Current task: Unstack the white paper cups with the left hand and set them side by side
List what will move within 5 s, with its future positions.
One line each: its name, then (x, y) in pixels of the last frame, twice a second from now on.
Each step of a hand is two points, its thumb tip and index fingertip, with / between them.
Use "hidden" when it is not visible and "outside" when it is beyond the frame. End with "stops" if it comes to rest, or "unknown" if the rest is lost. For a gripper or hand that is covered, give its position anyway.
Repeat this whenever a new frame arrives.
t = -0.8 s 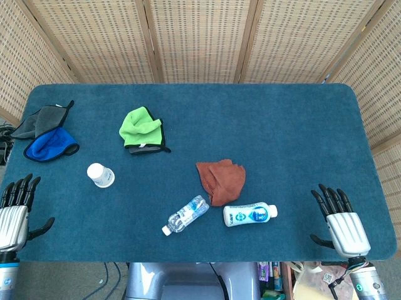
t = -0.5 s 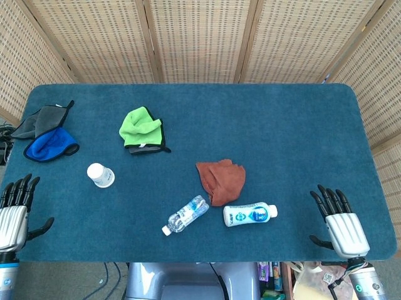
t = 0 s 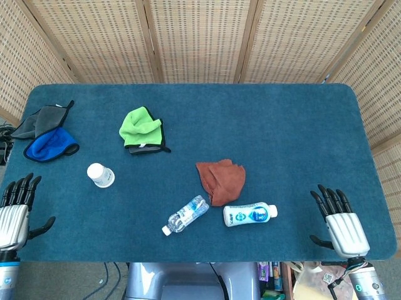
left robot hand: (54, 217)/(41, 176) (52, 205)/(40, 166) (54, 192)/(46, 156) (66, 182)/(65, 149) (81, 183)/(82, 151) (90, 183)/(92, 157) (94, 183)/(96, 158) (95, 182)/(96, 160) (96, 181)/(97, 162) stops

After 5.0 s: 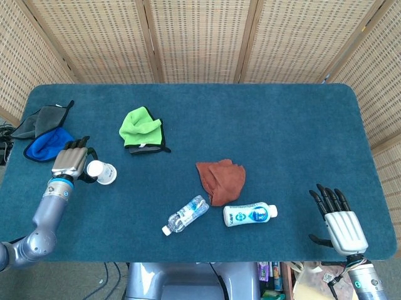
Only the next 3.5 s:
white paper cup: (101, 172) (101, 173) (85, 168) (70, 166) (64, 177) (76, 182) stops
left robot hand: (96, 178)/(97, 159) (96, 180)/(97, 161) (80, 175)/(80, 155) (64, 174)/(65, 152) (59, 184)/(58, 163) (70, 188)/(70, 165) (71, 186)/(65, 148) (68, 187)/(60, 145)

